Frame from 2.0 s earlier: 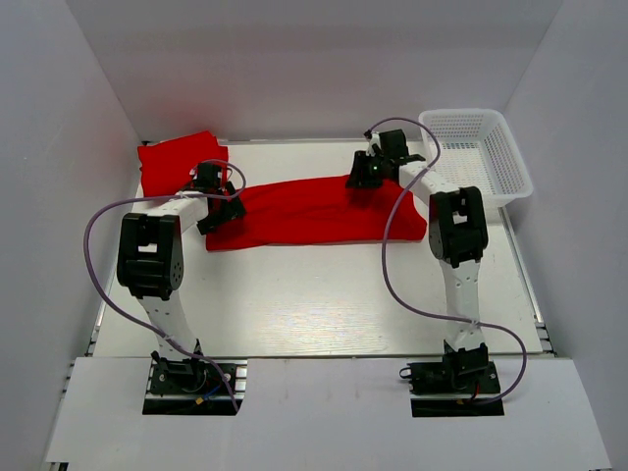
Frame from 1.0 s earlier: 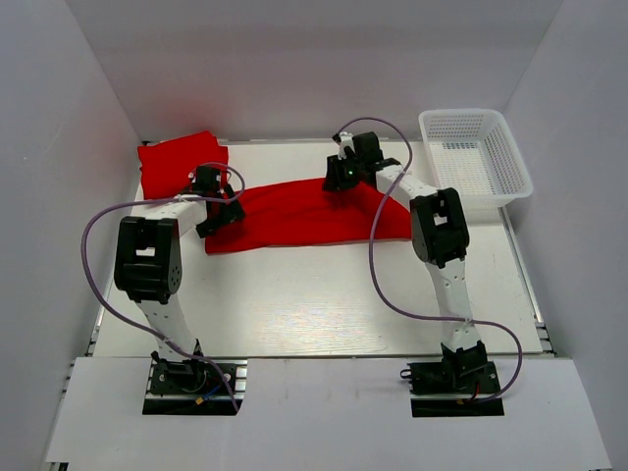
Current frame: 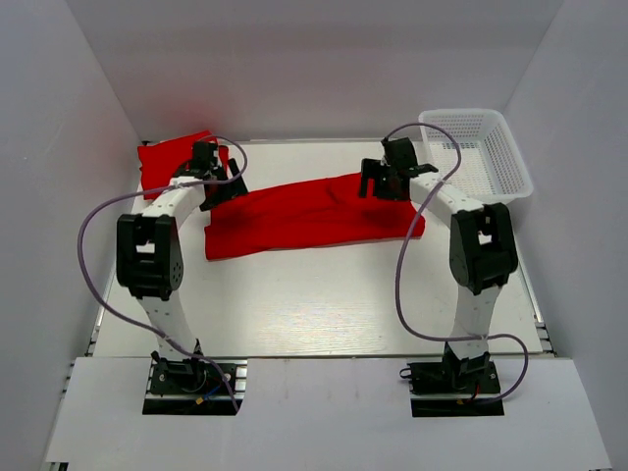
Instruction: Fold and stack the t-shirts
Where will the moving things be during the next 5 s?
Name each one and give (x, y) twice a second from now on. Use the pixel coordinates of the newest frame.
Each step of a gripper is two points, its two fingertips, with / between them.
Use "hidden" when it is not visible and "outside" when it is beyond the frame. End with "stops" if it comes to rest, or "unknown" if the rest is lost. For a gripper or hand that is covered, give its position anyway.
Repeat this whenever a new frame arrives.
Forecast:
red t-shirt: (315, 215) (311, 219) (317, 229) (322, 233) (323, 230) (326, 224) (331, 218) (336, 212) (336, 212) (336, 214) (334, 225)
robot's left gripper: (217, 205)/(245, 194) (222, 241)/(250, 231) (284, 312)/(310, 312) (271, 235)/(303, 234) (242, 210)/(272, 203) (249, 220)/(277, 216) (251, 246)/(280, 244) (267, 277)/(295, 279) (274, 274)/(297, 276) (291, 283)/(291, 283) (290, 303)/(290, 303)
robot's right gripper: (359, 195)/(386, 197) (354, 188)/(379, 191) (332, 164)/(352, 163) (333, 163)/(357, 163) (335, 188)/(360, 192) (338, 167)/(362, 168) (342, 175)/(367, 170) (352, 279)/(375, 276) (345, 295)/(366, 294) (353, 298)/(353, 298) (359, 303)/(359, 303)

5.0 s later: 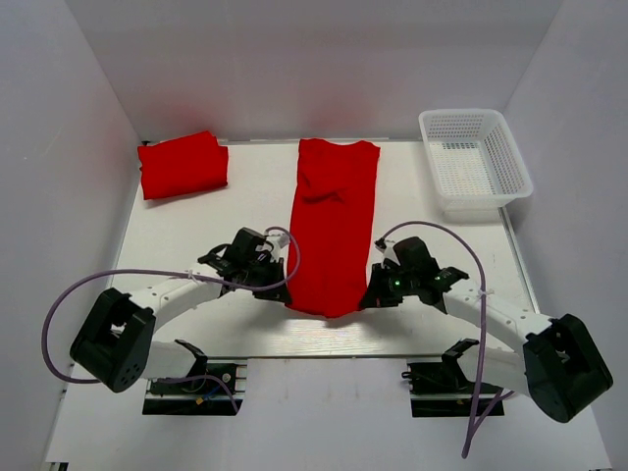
red t-shirt: (334, 226) (334, 212) (334, 202) (334, 197) stops
robot's left gripper: (291, 301)/(291, 301) (301, 251)/(301, 251) (301, 209)/(301, 209) (299, 198)/(299, 198) (300, 195)/(300, 195) (273, 162)/(300, 156) (287, 200)/(312, 200) (309, 200)/(333, 203) (308, 204)/(331, 207) (310, 188)/(333, 191) (300, 182)/(326, 184)
robot's right gripper: (361, 304)/(361, 304) (358, 263)/(358, 263) (366, 221)/(366, 221) (368, 214)/(368, 214) (366, 203)/(366, 203) (359, 165)/(385, 169) (359, 207)/(383, 208) (348, 214)/(368, 214) (345, 217)/(365, 217) (347, 226)/(366, 227) (355, 227)/(377, 227)

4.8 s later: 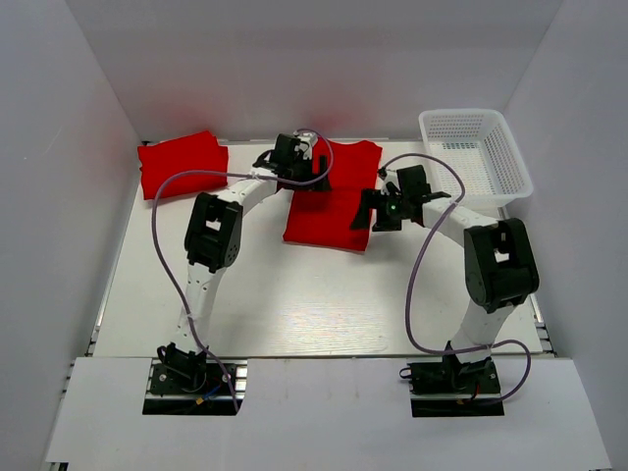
red t-shirt: (334, 194) (334, 194) (334, 194) (335, 195) (331, 220) (330, 221) (330, 214) (329, 207) stops
robot's left gripper: (305, 185)/(330, 187) (274, 190)/(303, 193) (272, 230)/(298, 231) (292, 239)/(292, 239) (290, 267)/(290, 267) (294, 238)/(294, 238) (291, 189)/(291, 189) (294, 175)/(294, 175) (287, 170)/(311, 167) (280, 167)/(307, 167) (284, 193)/(309, 195)
robot's right gripper: (351, 227)/(373, 228) (357, 236)/(380, 240) (353, 240)/(374, 247) (360, 249)/(360, 249) (366, 267)/(366, 267) (376, 247)/(376, 247) (375, 202)/(375, 202) (372, 184)/(372, 184) (360, 171)/(381, 177) (367, 171)/(387, 175) (369, 186)/(390, 188)

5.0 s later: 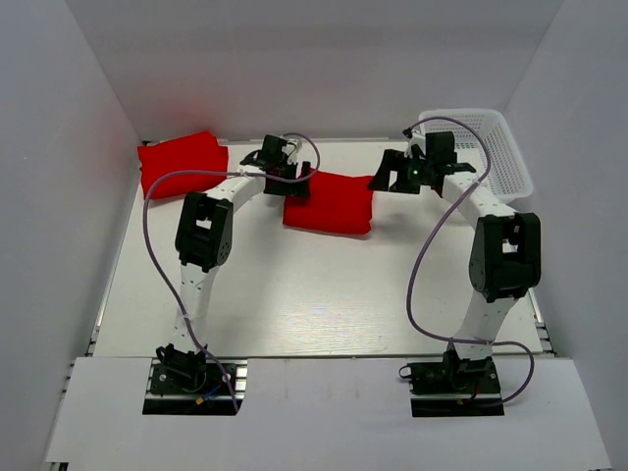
red t-shirt: (329, 202) (331, 204) (313, 189) (266, 154) (233, 143) (211, 137) (195, 136) (188, 146) (183, 159) (180, 162) (178, 160)
robot's left gripper: (284, 193)/(310, 196) (310, 200)/(310, 200) (297, 183)/(298, 183) (263, 134)/(265, 135) (226, 123)/(228, 124) (202, 115)/(204, 116) (185, 114)/(187, 114) (170, 124)/(172, 124) (156, 164)/(158, 163) (150, 161)/(152, 160) (142, 152)/(144, 152)
robot's right gripper: (369, 186)/(390, 188) (370, 197)/(391, 198) (378, 202)/(398, 203) (380, 195)/(400, 197) (379, 193)/(398, 195) (379, 191)/(397, 193) (376, 188)/(394, 191) (372, 189)/(388, 193) (369, 187)/(386, 191) stops

